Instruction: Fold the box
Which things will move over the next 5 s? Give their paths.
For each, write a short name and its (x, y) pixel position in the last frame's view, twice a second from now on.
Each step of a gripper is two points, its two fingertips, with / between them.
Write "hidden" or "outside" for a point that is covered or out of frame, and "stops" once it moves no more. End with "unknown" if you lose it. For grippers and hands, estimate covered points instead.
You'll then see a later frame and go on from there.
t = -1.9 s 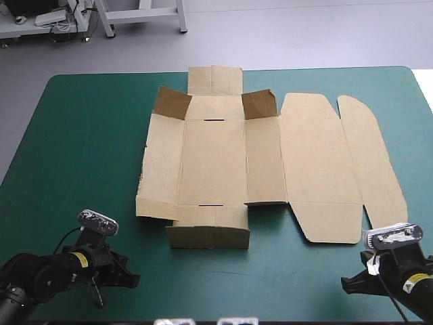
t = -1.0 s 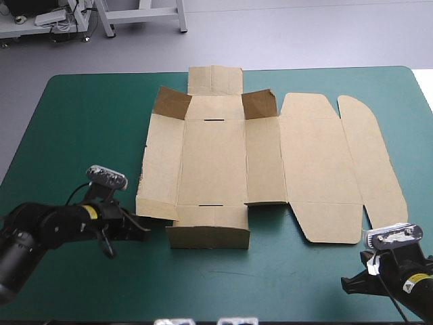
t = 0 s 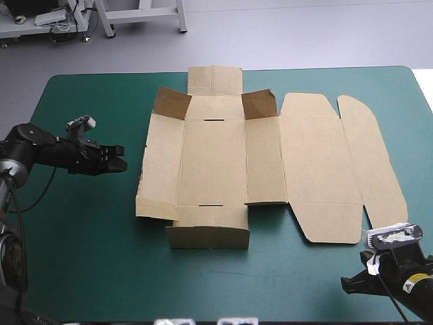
brown cardboard box: (264, 161) (264, 161) (267, 160) (267, 150) (281, 180) (286, 199) (284, 209) (276, 214) (241, 220) (234, 219) (230, 216)
left gripper: (124, 161)/(127, 167) (162, 174)/(155, 186) (174, 181)/(172, 185) (176, 154)/(174, 158) (189, 135)/(190, 139) (196, 129)/(198, 134) (199, 132)/(200, 137) (198, 134)/(199, 138) (199, 132)/(198, 137) (194, 135)/(194, 139) (187, 133)/(188, 138)
right gripper: (362, 255)/(406, 251) (362, 255)/(406, 251) (362, 255)/(406, 251) (362, 254)/(406, 250) (363, 240)/(408, 237) (367, 200)/(412, 198) (373, 144)/(417, 141) (363, 99)/(405, 95) (346, 88)/(383, 85) (335, 95)/(371, 90) (325, 97)/(359, 94)

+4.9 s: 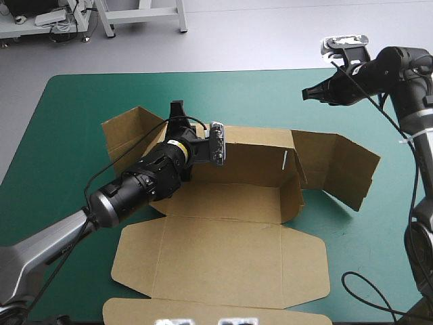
brown cardboard box: (231, 216) (224, 214) (218, 213) (213, 214) (212, 214) (212, 214) (212, 214) (212, 215) (212, 216) (210, 218) (209, 219)
right gripper: (327, 95)/(361, 91) (316, 114)/(347, 111) (305, 133)/(332, 130) (298, 147)/(322, 143) (284, 178)/(307, 164) (276, 186)/(299, 171) (269, 192)/(292, 177) (264, 192)/(287, 177) (269, 185)/(287, 174) (274, 184)/(285, 177) (273, 189)/(283, 180)

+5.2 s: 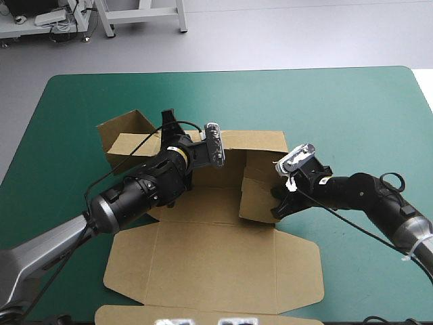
left gripper: (182, 139)/(183, 144) (184, 140)/(185, 145) (184, 140)/(185, 144) (184, 139)/(186, 144) (183, 140)/(185, 145) (183, 140)/(185, 145) (182, 144)/(183, 148) (181, 149)/(181, 153) (184, 148)/(184, 153) (187, 146)/(187, 151) (188, 144)/(188, 149)
right gripper: (272, 192)/(283, 180) (277, 200)/(301, 185) (292, 176)/(323, 164) (314, 122)/(352, 115) (310, 124)/(340, 118) (305, 149)/(330, 144) (295, 175)/(317, 166) (283, 188)/(304, 175) (287, 193)/(310, 177) (285, 201)/(303, 185) (277, 213)/(297, 196)

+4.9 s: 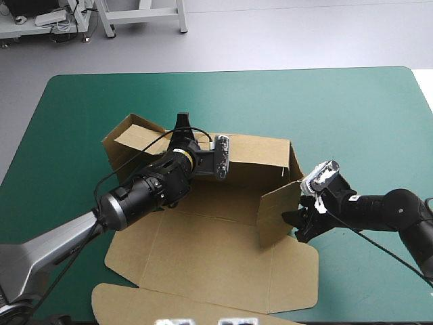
brown cardboard box: (209, 217) (208, 217) (214, 220) (220, 219) (246, 211) (262, 208) (267, 209) (269, 211) (268, 212) (266, 208) (266, 206)
left gripper: (188, 145)/(188, 150) (190, 144)/(190, 148) (194, 144)/(194, 148) (194, 141)/(195, 150) (191, 127)/(197, 156) (174, 116)/(187, 152) (113, 109)/(134, 128) (72, 117)/(94, 124) (73, 132)/(93, 140) (78, 135)/(98, 144) (85, 136)/(102, 144)
right gripper: (282, 216)/(301, 199) (264, 206)/(288, 187) (272, 194)/(290, 181) (287, 181)/(292, 178) (300, 151)/(305, 149) (313, 140)/(319, 138) (325, 145)/(331, 143) (325, 147)/(330, 146) (317, 147)/(322, 146) (309, 141)/(320, 139) (304, 138)/(321, 135)

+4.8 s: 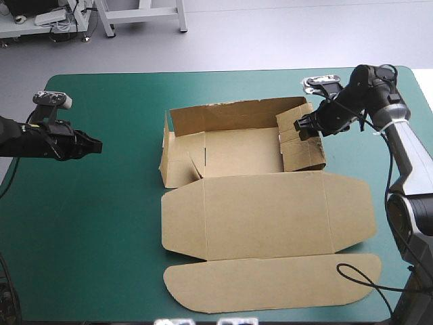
brown cardboard box: (266, 206) (266, 206) (266, 206) (271, 203) (277, 183) (269, 165) (255, 162) (273, 167) (285, 171) (292, 173) (292, 172)
left gripper: (80, 135)/(100, 144) (93, 137)/(105, 144) (106, 140)/(109, 145) (103, 135)/(106, 140) (90, 139)/(92, 143) (106, 142)/(107, 146) (141, 132)/(142, 137) (170, 125)/(170, 129) (188, 124)/(188, 128) (205, 125)/(205, 129) (213, 117)/(213, 122)
right gripper: (304, 137)/(320, 135) (303, 139)/(324, 137) (303, 141)/(328, 139) (307, 136)/(320, 134) (330, 115)/(336, 113) (343, 99)/(349, 97) (336, 98)/(342, 96) (340, 102)/(346, 100) (342, 104)/(348, 102) stops

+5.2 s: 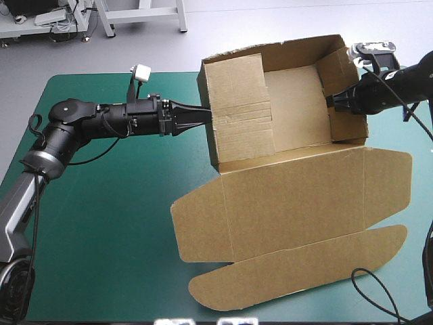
brown cardboard box: (292, 172) (275, 170) (258, 167) (244, 169) (235, 180) (237, 214) (238, 216) (242, 215) (243, 213) (245, 212) (245, 202)
left gripper: (214, 114)/(214, 118) (202, 116)/(196, 125) (191, 113)/(181, 126) (181, 112)/(170, 121) (171, 119)/(165, 122) (175, 144)/(170, 144) (184, 148)/(180, 146) (187, 147)/(181, 146) (192, 146)/(179, 141) (198, 145)/(178, 137) (198, 142)/(175, 133)
right gripper: (344, 104)/(350, 102) (324, 103)/(330, 101) (308, 101)/(314, 99) (298, 104)/(304, 102) (288, 117)/(294, 115) (284, 152)/(289, 151) (285, 156)/(290, 155) (286, 155)/(293, 154) (282, 149)/(298, 147) (278, 144)/(303, 141) (277, 137)/(307, 134)

